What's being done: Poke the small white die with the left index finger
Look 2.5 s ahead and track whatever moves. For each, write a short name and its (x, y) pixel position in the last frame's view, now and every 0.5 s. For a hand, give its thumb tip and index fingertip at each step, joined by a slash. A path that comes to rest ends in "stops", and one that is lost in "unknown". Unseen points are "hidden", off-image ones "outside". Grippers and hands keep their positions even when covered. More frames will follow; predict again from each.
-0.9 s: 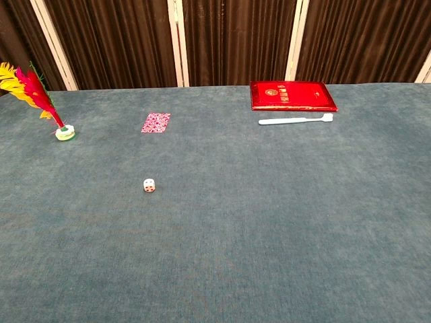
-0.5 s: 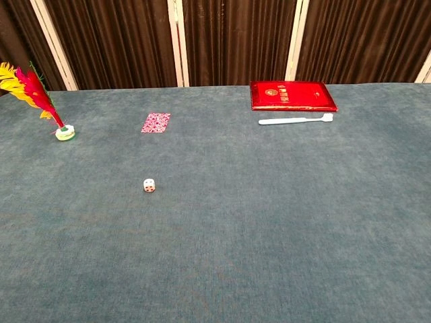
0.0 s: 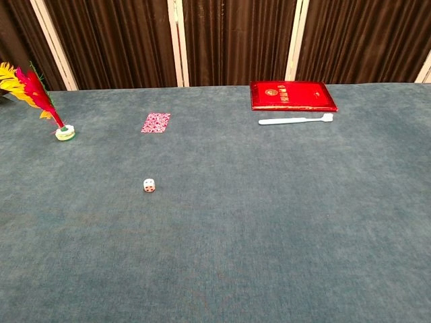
left robot hand: outside (109, 188)/(144, 159) (114, 202)/(147, 174) (117, 208)/(149, 179) (103, 206)/(135, 175) (75, 180)/(104, 149)

